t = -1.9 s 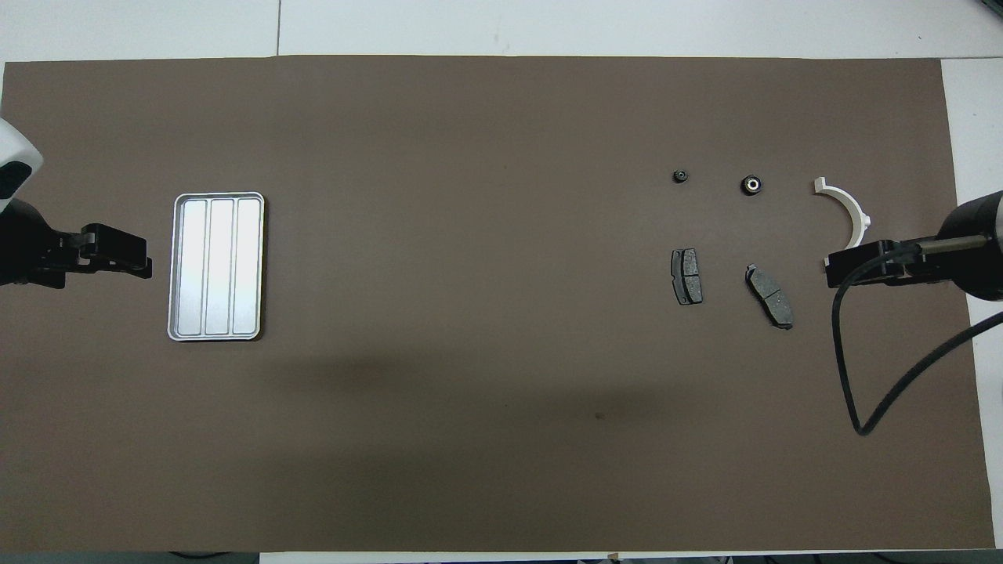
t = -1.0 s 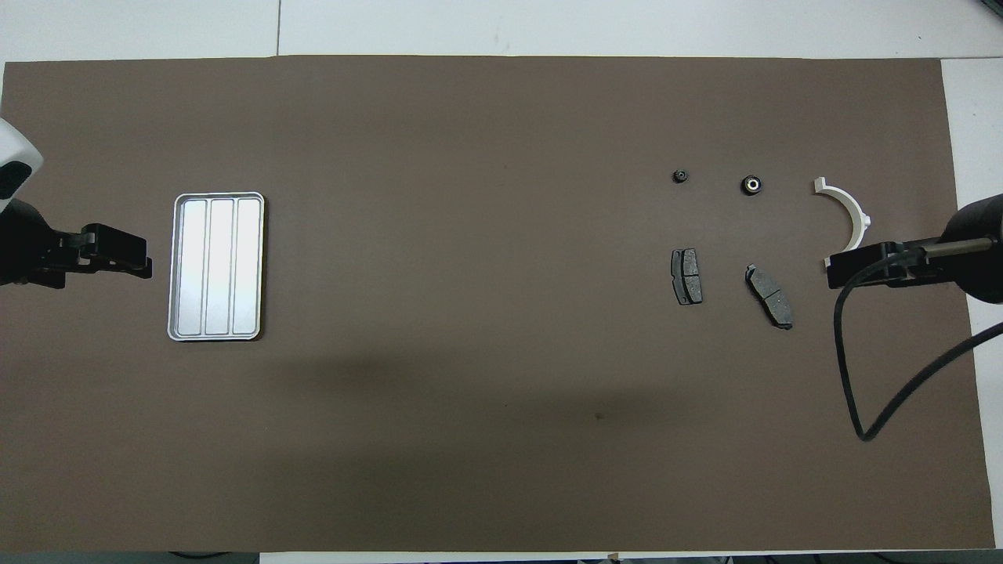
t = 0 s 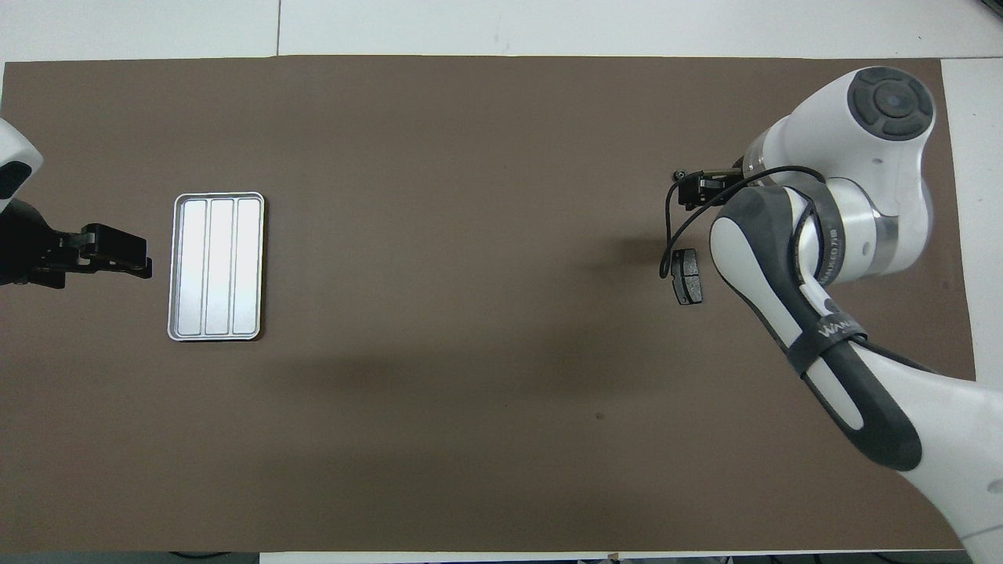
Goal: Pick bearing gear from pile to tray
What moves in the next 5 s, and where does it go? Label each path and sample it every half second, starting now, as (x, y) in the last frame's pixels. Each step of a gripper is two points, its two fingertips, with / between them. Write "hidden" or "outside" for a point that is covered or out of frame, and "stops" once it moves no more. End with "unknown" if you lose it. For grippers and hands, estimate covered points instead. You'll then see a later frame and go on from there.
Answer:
robot's right gripper: (741, 198)/(683, 197) (715, 172)/(661, 168) (705, 178)/(653, 170) (704, 181)/(662, 174) (689, 178)/(675, 176) (696, 187)/(683, 185) (659, 200)/(642, 196) (467, 269)/(453, 259) (418, 290)/(407, 281) (429, 276)/(418, 267) (457, 283)/(431, 263)

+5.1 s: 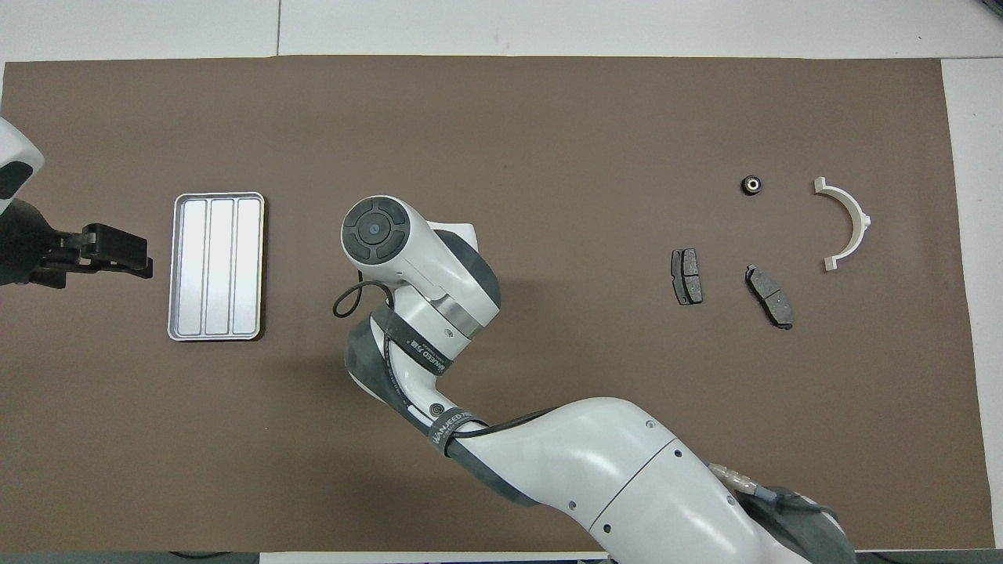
small black bearing gear: hidden (433, 274) (433, 274) hidden hidden hidden hidden (298, 268) (217, 283) (210, 298) (216, 299)
robot's left gripper: (143, 267)/(61, 277) (240, 236)/(166, 259) (434, 234)/(382, 259) (441, 247)/(394, 272) (450, 261)/(418, 279) (447, 262)/(417, 279) (437, 269)/(425, 276) (348, 260)/(335, 266) (212, 279)/(197, 281) (214, 297)/(200, 299) (220, 300)/(203, 303)
robot's right gripper: (471, 279)/(440, 254) (649, 177)/(586, 161) (780, 151)/(721, 150) (782, 172)/(726, 172) (778, 175)/(725, 175) (774, 186)/(730, 186) (759, 188)/(740, 188) (763, 193)/(743, 193) (658, 214)/(633, 211) (477, 281)/(457, 270) (454, 283)/(437, 272)

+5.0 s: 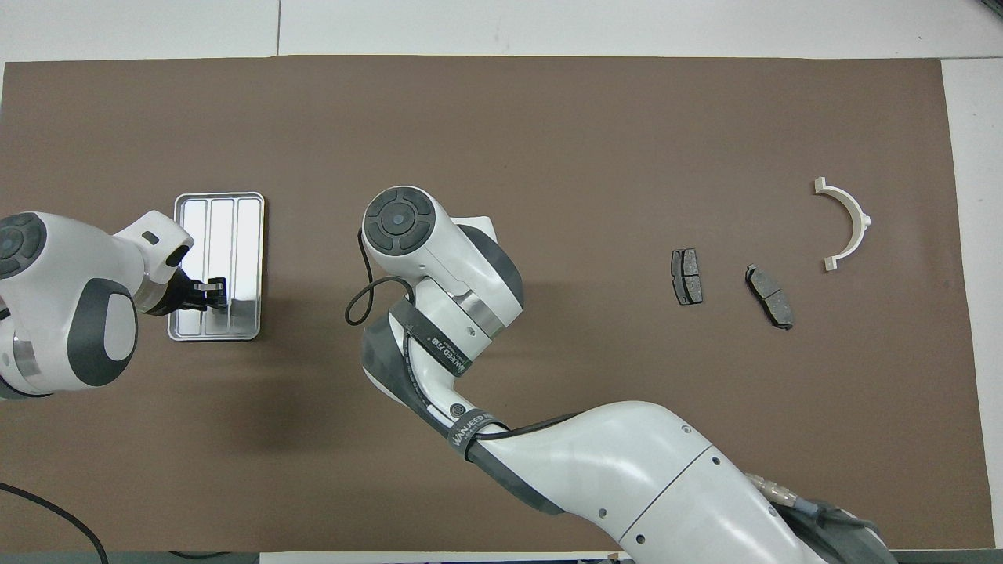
larger black gear with silver hub: hidden hidden hidden (450, 274) (450, 274) (450, 274) (447, 275) (426, 268) (333, 248) (228, 246) (218, 253)
robot's left gripper: (220, 300)/(203, 303) (226, 281)/(171, 291) (265, 248)/(209, 266) (298, 225)/(244, 249) (430, 223)/(382, 250) (469, 247)/(423, 273) (460, 257)/(424, 277) (431, 251)/(414, 260) (284, 221)/(265, 229) (226, 232)/(207, 238) (222, 237)/(204, 242)
robot's right gripper: (454, 282)/(437, 272) (456, 281)/(439, 270) (505, 243)/(457, 211) (668, 163)/(602, 149) (729, 153)/(663, 146) (804, 133)/(736, 147) (929, 200)/(841, 219) (978, 257)/(885, 272) (960, 264)/(869, 274) (960, 265)/(870, 274) (968, 261)/(876, 271)

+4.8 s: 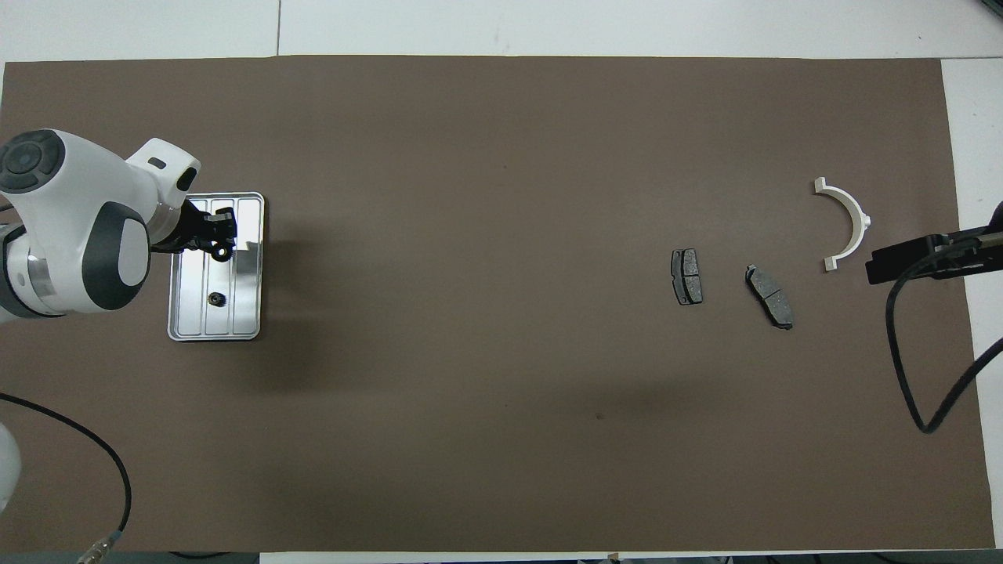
robot's left gripper: (227, 239)/(209, 244) (218, 241)/(200, 246) (228, 238)/(189, 248) (130, 216)/(60, 237) (84, 228)/(6, 253) (52, 249)/outside (55, 250)/outside (61, 243)/outside (111, 237)/(28, 255) (115, 236)/(34, 254) (106, 231)/(23, 249)

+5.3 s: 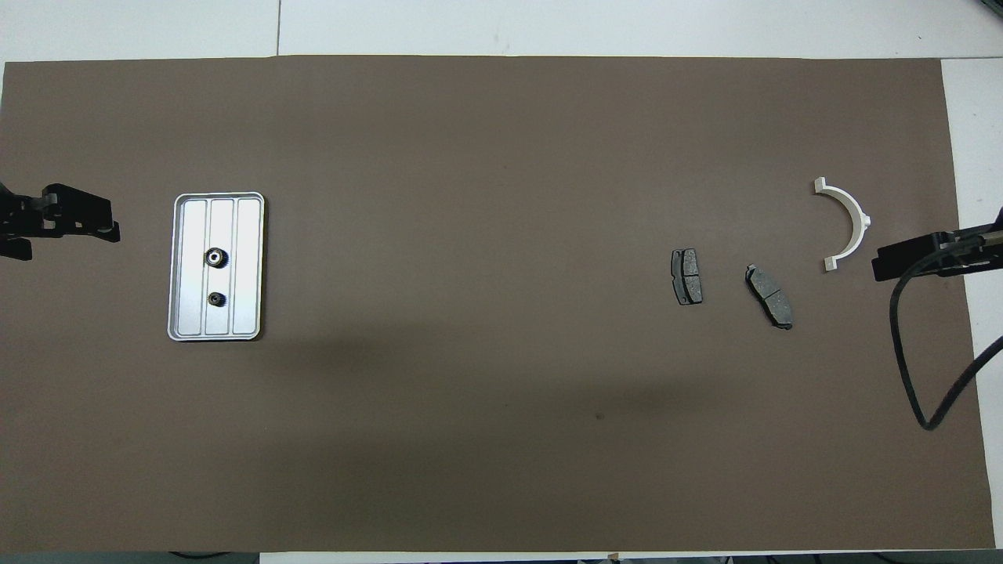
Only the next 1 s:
robot's left gripper: (106, 231)/(22, 249) (104, 234)/(21, 252) (79, 235)/outside

